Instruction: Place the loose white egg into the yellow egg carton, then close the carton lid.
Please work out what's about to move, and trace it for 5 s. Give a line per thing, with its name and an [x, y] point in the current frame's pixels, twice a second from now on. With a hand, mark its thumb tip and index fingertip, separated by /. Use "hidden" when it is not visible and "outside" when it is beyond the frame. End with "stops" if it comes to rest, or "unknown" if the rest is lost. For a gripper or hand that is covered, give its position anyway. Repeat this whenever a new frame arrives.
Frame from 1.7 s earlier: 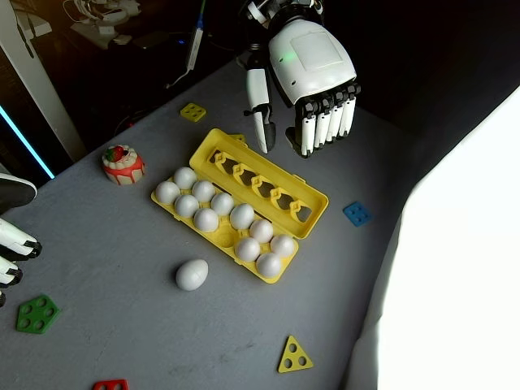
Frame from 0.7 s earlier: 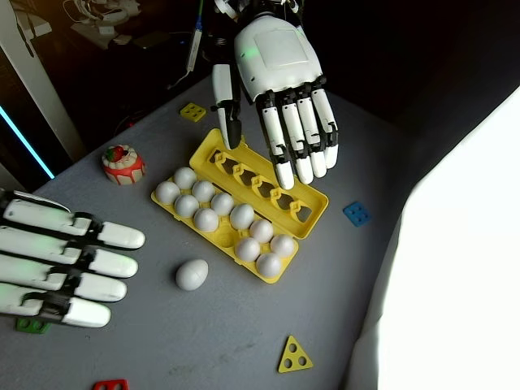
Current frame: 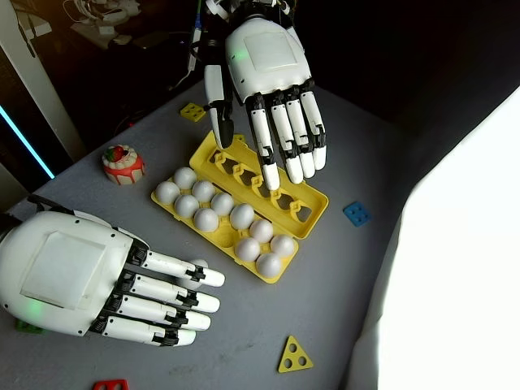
white egg: [192, 275] [192, 275] [192, 275] [192, 275] [192, 275] [192, 275] [192, 275] [193, 274] [194, 272] [207, 246] [220, 217]
left robot hand: [149, 249]/[224, 280] [165, 251]/[231, 283] [173, 253]/[230, 284] [175, 254]/[223, 286] [182, 257]/[227, 291] [185, 258]/[228, 290] [187, 257]/[228, 289] [190, 257]/[222, 287] [191, 255]/[223, 286] [203, 229]/[235, 258] [216, 201]/[248, 227]
right robot hand: [224, 149]/[273, 189] [231, 152]/[279, 193] [238, 151]/[289, 189] [245, 148]/[301, 179] [235, 146]/[289, 176] [238, 144]/[291, 174] [242, 143]/[294, 172] [244, 143]/[295, 171] [247, 142]/[298, 170] [250, 142]/[302, 170] [256, 141]/[308, 168]

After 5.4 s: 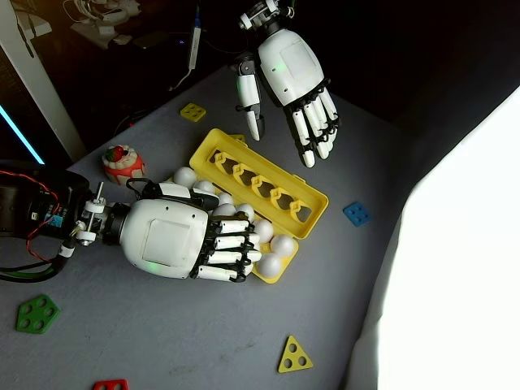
white egg: [223, 218] [227, 218] [227, 228] [226, 233] [226, 234] [226, 234] [226, 234] [226, 234] [226, 234] [226, 234] [218, 240]
left robot hand: [219, 202]/[250, 227] [223, 202]/[253, 227] [225, 213]/[251, 234] [227, 192]/[271, 242] [197, 198]/[259, 277] [146, 233]/[211, 325] [92, 258]/[150, 355] [63, 267]/[117, 371] [68, 262]/[123, 366] [71, 262]/[126, 363] [72, 260]/[127, 362]
right robot hand: [258, 141]/[310, 167] [258, 141]/[310, 167] [258, 141]/[311, 167] [263, 139]/[316, 165] [275, 140]/[325, 160] [286, 143]/[328, 158] [280, 153]/[309, 166] [274, 160]/[295, 173] [269, 163]/[288, 174] [266, 163]/[281, 172] [262, 164]/[278, 181]

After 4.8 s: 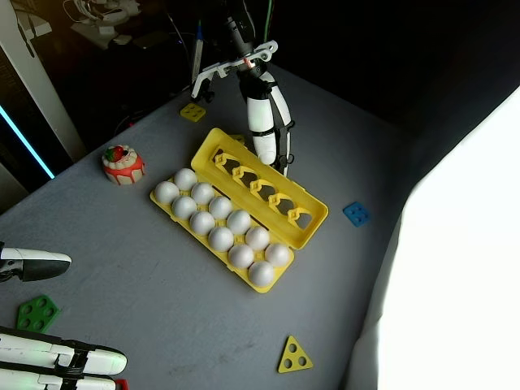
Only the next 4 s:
yellow egg carton: [238, 210] [233, 215] [226, 222] [222, 228] stops
left robot hand: [71, 261]/[127, 362] [73, 259]/[128, 361] [73, 257]/[128, 361] [73, 254]/[129, 358] [73, 254]/[129, 357] [74, 254]/[130, 356] [74, 252]/[116, 342] [74, 249]/[93, 318] [75, 246]/[71, 295]
right robot hand: [267, 164]/[283, 178] [253, 163]/[271, 185] [216, 163]/[238, 190] [168, 169]/[199, 201] [155, 172]/[191, 206] [152, 174]/[190, 210] [168, 170]/[208, 197] [198, 160]/[238, 174] [227, 150]/[267, 150]

